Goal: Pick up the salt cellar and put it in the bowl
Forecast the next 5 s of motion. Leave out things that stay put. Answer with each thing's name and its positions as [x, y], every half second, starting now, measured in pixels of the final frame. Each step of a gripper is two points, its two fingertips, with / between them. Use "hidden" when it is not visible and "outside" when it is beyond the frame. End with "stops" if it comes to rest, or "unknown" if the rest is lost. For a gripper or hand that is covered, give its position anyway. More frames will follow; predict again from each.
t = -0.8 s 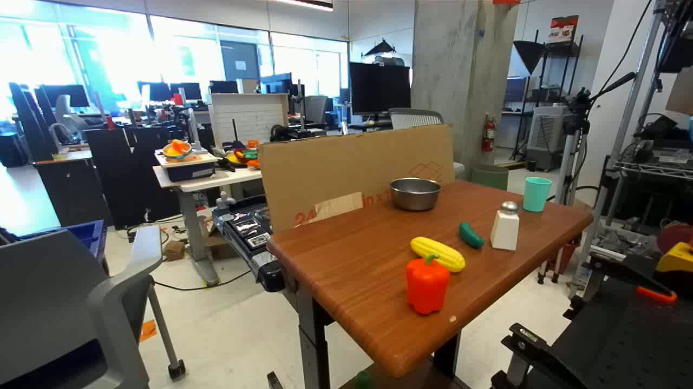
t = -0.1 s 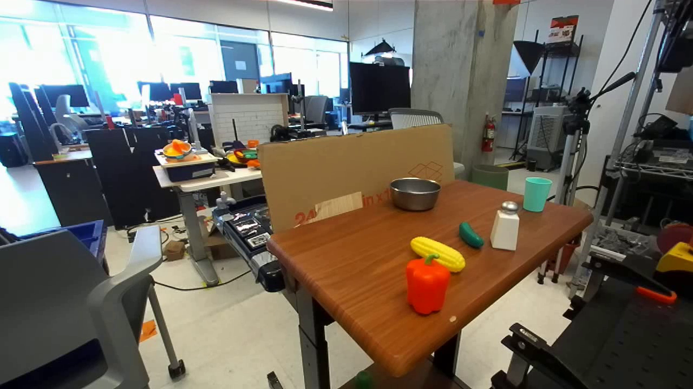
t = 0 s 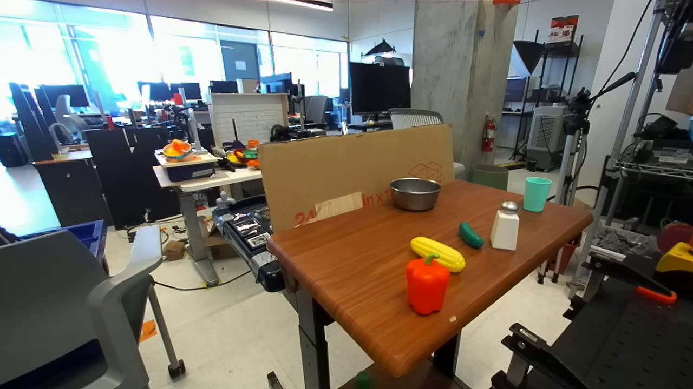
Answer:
white salt cellar with silver cap: [505, 227] [505, 227] [505, 227] [505, 227] [505, 227] [503, 225] [496, 207] [476, 143] [453, 144] [430, 158] [418, 175]
gripper: [667, 74]/[675, 70] [604, 107]/[607, 113] [561, 159]/[570, 173] [541, 189]/[552, 206] [516, 211]/[525, 231] [497, 227]/[504, 243] [490, 216]/[493, 225] [474, 146]/[474, 152] [453, 147]/[448, 153] [429, 163]/[424, 169] [417, 179]/[411, 184]

